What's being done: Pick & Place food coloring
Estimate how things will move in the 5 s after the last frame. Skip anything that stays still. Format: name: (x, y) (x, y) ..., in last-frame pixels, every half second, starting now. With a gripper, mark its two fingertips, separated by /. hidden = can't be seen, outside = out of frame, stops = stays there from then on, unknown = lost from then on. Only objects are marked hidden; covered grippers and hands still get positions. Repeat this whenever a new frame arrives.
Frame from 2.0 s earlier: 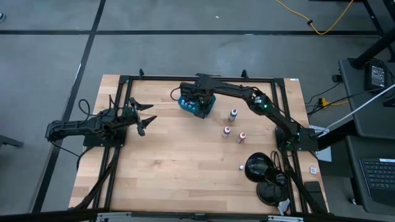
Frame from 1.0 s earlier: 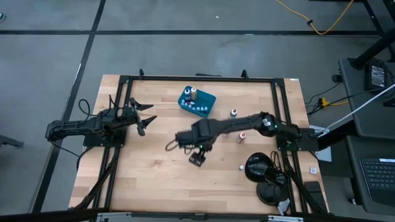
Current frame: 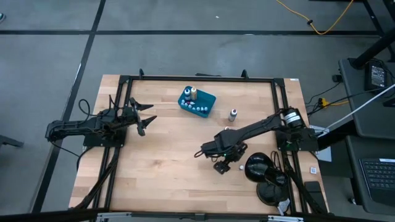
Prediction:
robot's right gripper: (229, 170)/(237, 161) (234, 171)/(244, 163) (237, 173)/(247, 166) (239, 171)/(244, 167) (240, 169)/(243, 168) (234, 156)/(235, 154) (215, 122)/(217, 121) (206, 112)/(208, 110) (205, 114)/(207, 112) stops

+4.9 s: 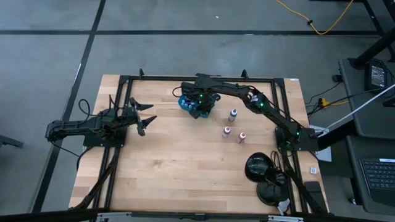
robot's right gripper: (205, 116)/(208, 114) (206, 116)/(210, 113) (206, 112)/(211, 108) (208, 105)/(216, 100) (225, 112)/(234, 106) (229, 115)/(237, 110) (232, 115)/(237, 112) (228, 110)/(232, 107) (213, 97)/(216, 94) (204, 96)/(208, 94) (203, 99)/(206, 95)

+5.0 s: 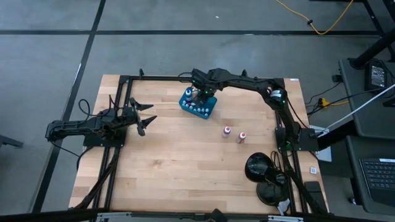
robot's right gripper: (203, 99)/(206, 95) (203, 99)/(208, 94) (208, 106)/(213, 100) (219, 125)/(224, 114) (228, 134)/(232, 122) (224, 135)/(228, 123) (225, 134)/(229, 123) (227, 131)/(228, 126) (225, 122)/(227, 118) (211, 101)/(214, 97) (207, 99)/(209, 95)

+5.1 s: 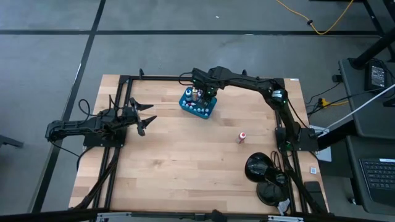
red food coloring bottle: (241, 138) (241, 138) (241, 138) (241, 138) (241, 138) (241, 138) (241, 138) hidden hidden hidden (214, 102)
robot's right gripper: (206, 99)/(209, 95) (205, 100)/(209, 95) (205, 99)/(212, 92) (218, 120)/(228, 109) (233, 134)/(244, 126) (236, 140)/(248, 133) (239, 138)/(245, 134) (236, 135)/(240, 132) (223, 116)/(227, 113) (212, 102)/(216, 99) (212, 101)/(215, 98)

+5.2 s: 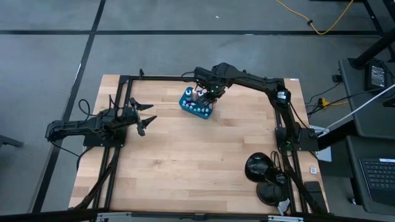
robot's right gripper: (211, 100)/(215, 98) (212, 100)/(216, 97) (209, 99)/(212, 96) (209, 101)/(212, 98) (208, 105)/(213, 101) (205, 102)/(211, 97) (201, 108)/(209, 99) (219, 101)/(223, 91) (239, 98)/(243, 90) (245, 102)/(250, 94) (248, 99)/(255, 94)

